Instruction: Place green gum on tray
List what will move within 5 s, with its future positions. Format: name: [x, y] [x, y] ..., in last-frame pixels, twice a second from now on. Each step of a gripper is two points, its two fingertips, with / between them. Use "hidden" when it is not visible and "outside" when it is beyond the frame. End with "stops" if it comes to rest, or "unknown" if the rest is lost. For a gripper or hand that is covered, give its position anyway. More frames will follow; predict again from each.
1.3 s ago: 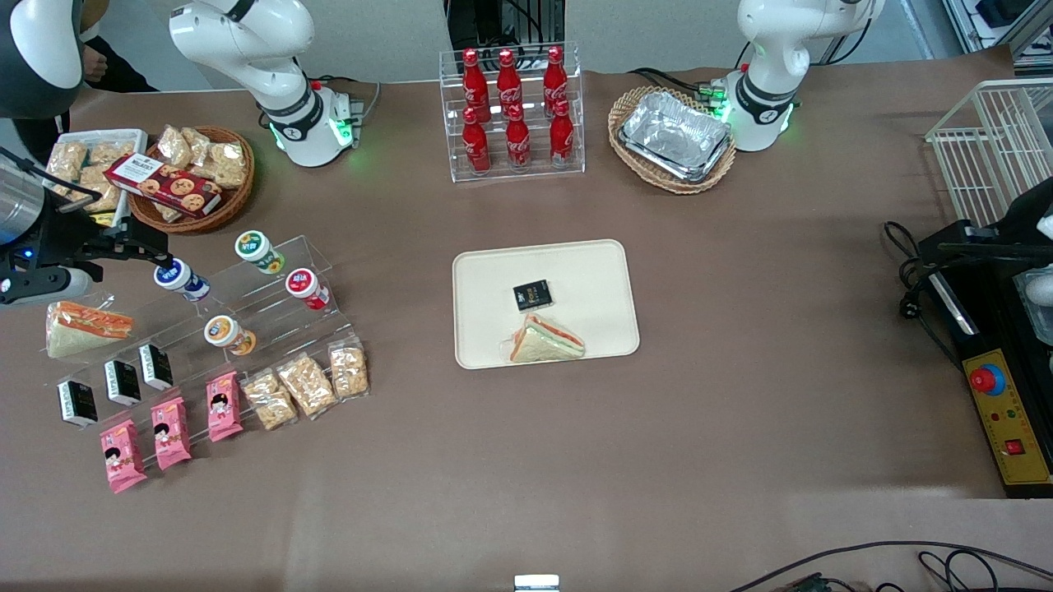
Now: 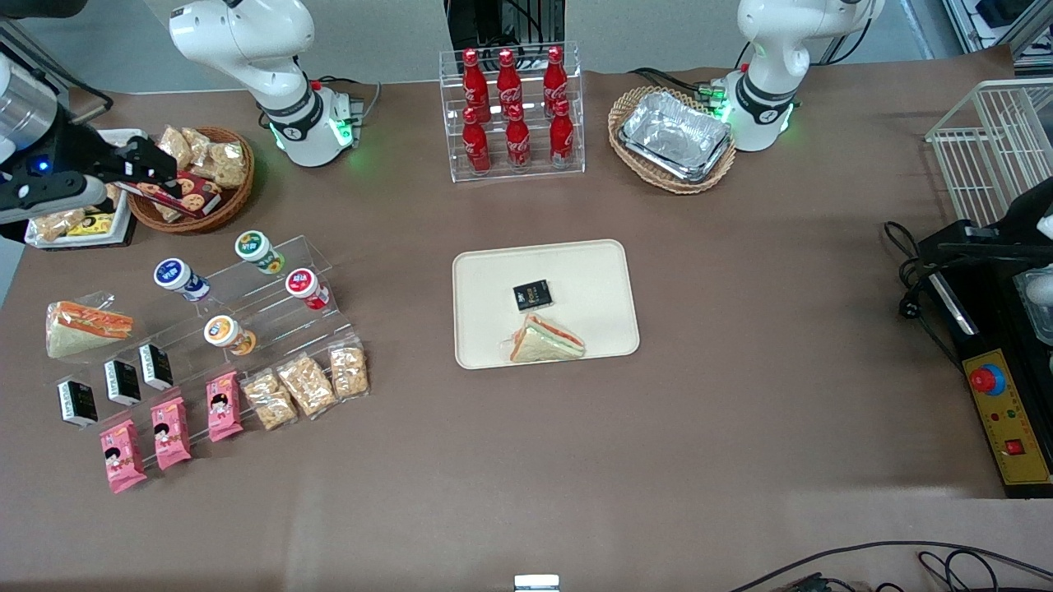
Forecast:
green gum bottle: [258, 252] [258, 252] [258, 252] [258, 252] [258, 252] [258, 252] [248, 244] [231, 232] [214, 220] [236, 170] [365, 193]
gripper: [118, 208]/[180, 193] [158, 221]/[214, 207] [188, 242]/[240, 229] [209, 253]/[258, 240] [223, 257]/[270, 245] [234, 257]/[279, 245] [246, 257]/[274, 249] [243, 256]/[271, 248] [196, 221]/[228, 212] [220, 165]/[258, 157] [376, 162]/[411, 163]

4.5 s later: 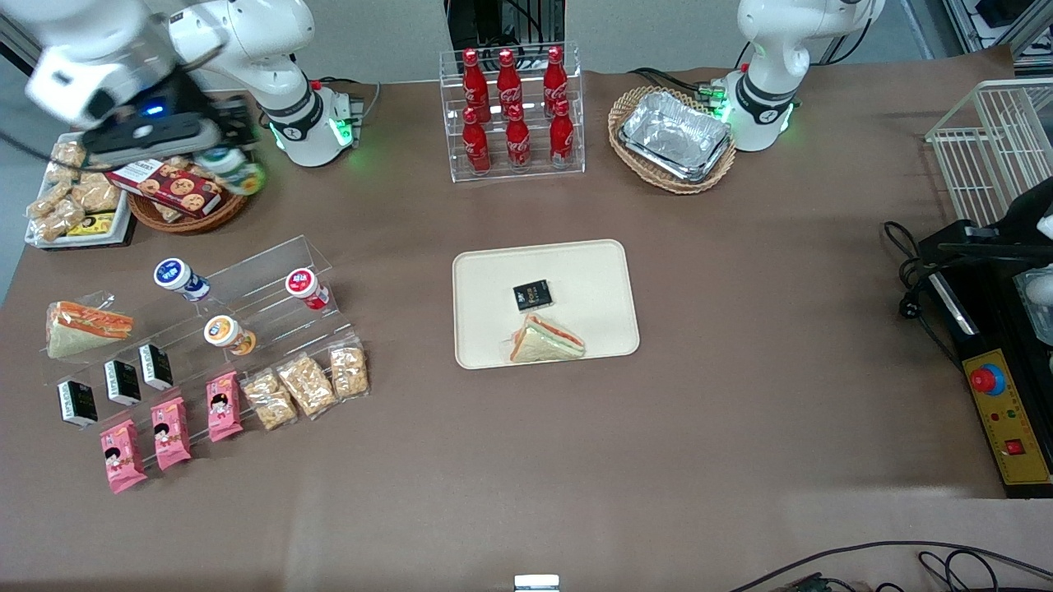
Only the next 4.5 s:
green gum bottle: [232, 169] [360, 192] [455, 219] [478, 250] [483, 268] [485, 277] stops
gripper: [215, 166]/[253, 158] [372, 160]/[407, 161] [448, 212]/[478, 215] [460, 239]/[488, 243] [467, 263]/[493, 268] [473, 272]/[498, 277] [465, 270]/[505, 278] [456, 270]/[498, 278] [417, 223]/[473, 228] [297, 240]/[364, 233]

